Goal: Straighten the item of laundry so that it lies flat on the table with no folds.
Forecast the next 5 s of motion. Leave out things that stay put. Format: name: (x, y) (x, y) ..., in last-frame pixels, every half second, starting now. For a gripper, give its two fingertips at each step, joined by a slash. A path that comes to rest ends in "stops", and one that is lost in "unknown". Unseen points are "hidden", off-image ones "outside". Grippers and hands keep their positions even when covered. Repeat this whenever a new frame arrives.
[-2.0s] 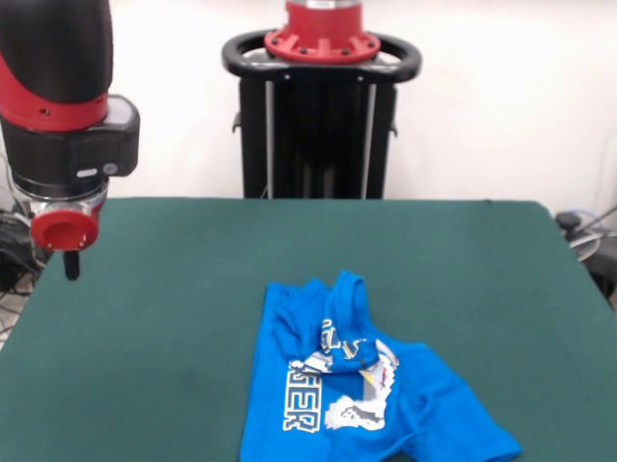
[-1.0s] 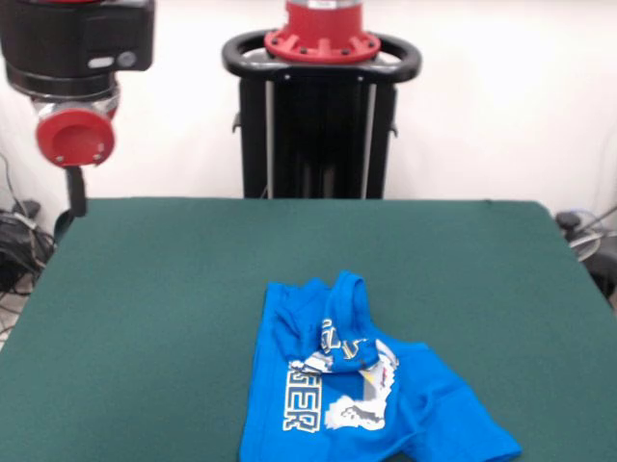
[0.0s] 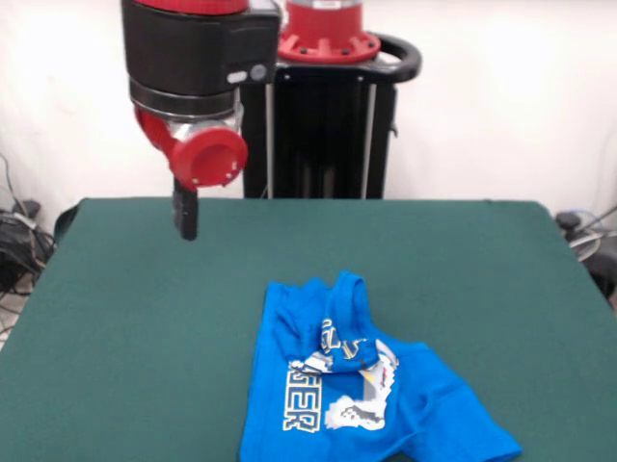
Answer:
gripper: (187, 234)/(187, 234) (223, 258)/(223, 258) (245, 280)/(245, 280) (283, 285)/(283, 285) (296, 296)/(296, 296) (301, 338)/(301, 338) (332, 336)/(332, 336) (353, 327)/(353, 327) (365, 326)/(365, 326) (371, 321)/(371, 321) (364, 318)/(364, 318)

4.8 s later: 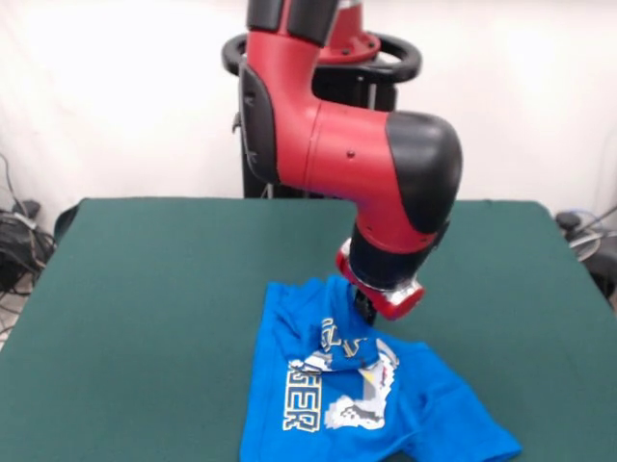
gripper: (365, 317)/(365, 317) (364, 319)/(364, 319) (367, 318)/(367, 318) (398, 307)/(398, 307) (490, 241)/(490, 241) (474, 226)/(474, 226) (416, 259)/(416, 259) (366, 273)/(366, 273) (290, 294)/(290, 294) (274, 318)/(274, 318) (292, 327)/(292, 327)

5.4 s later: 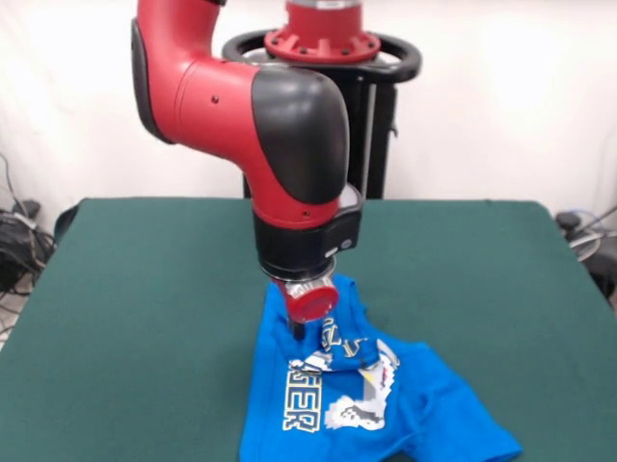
blue printed t-shirt: (359, 385) (359, 385) (360, 385) (361, 384) (362, 383) (362, 382) (373, 366) (390, 342) (396, 333) stops
gripper: (299, 331)/(299, 331) (304, 331)/(304, 331) (329, 312)/(329, 312) (350, 308)/(350, 308) (348, 319)/(348, 319) (353, 317)/(353, 317) (403, 294)/(403, 294) (463, 248)/(463, 248) (476, 227)/(476, 227) (489, 202)/(489, 202) (447, 234)/(447, 234)

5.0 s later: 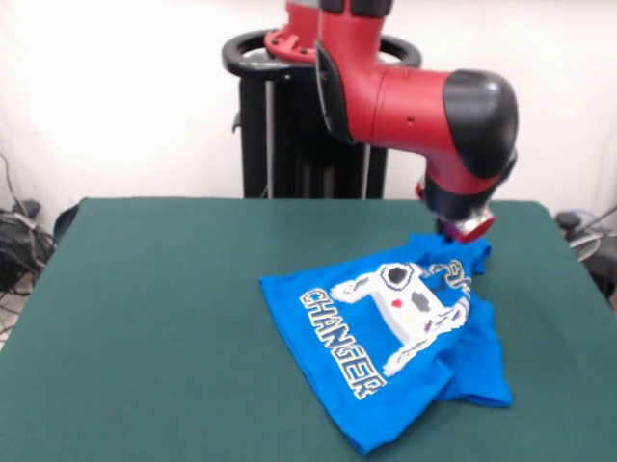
gripper: (447, 234)/(447, 234) (399, 286)/(399, 286) (346, 312)/(346, 312) (329, 324)/(329, 324) (325, 330)/(325, 330) (304, 329)/(304, 329) (269, 313)/(269, 313) (291, 296)/(291, 296) (318, 292)/(318, 292) stops

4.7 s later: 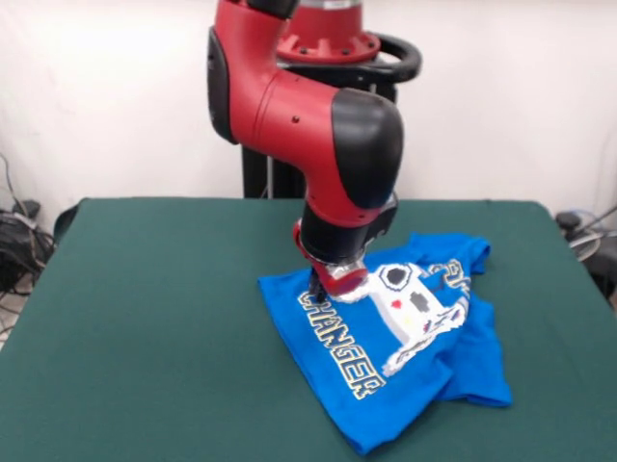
blue printed t-shirt: (395, 333) (391, 334) (380, 335) (371, 335) stops
gripper: (318, 295)/(318, 295) (307, 295)/(307, 295) (278, 301)/(278, 301) (233, 302)/(233, 302) (214, 303)/(214, 303) (185, 298)/(185, 298) (156, 292)/(156, 292) (149, 311)/(149, 311) (166, 310)/(166, 310) (205, 333)/(205, 333) (231, 338)/(231, 338)

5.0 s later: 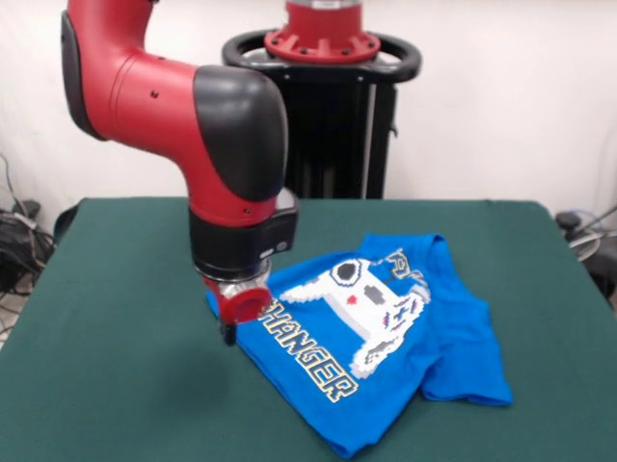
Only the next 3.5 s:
blue printed t-shirt: (367, 335) (367, 335) (368, 335) (367, 335) (365, 336) (351, 337) (336, 339) (327, 341)
gripper: (231, 338)/(231, 338) (275, 324)/(275, 324) (313, 316)/(313, 316) (306, 319)/(306, 319) (301, 321)/(301, 321) (275, 326)/(275, 326) (239, 335)/(239, 335) (226, 340)/(226, 340)

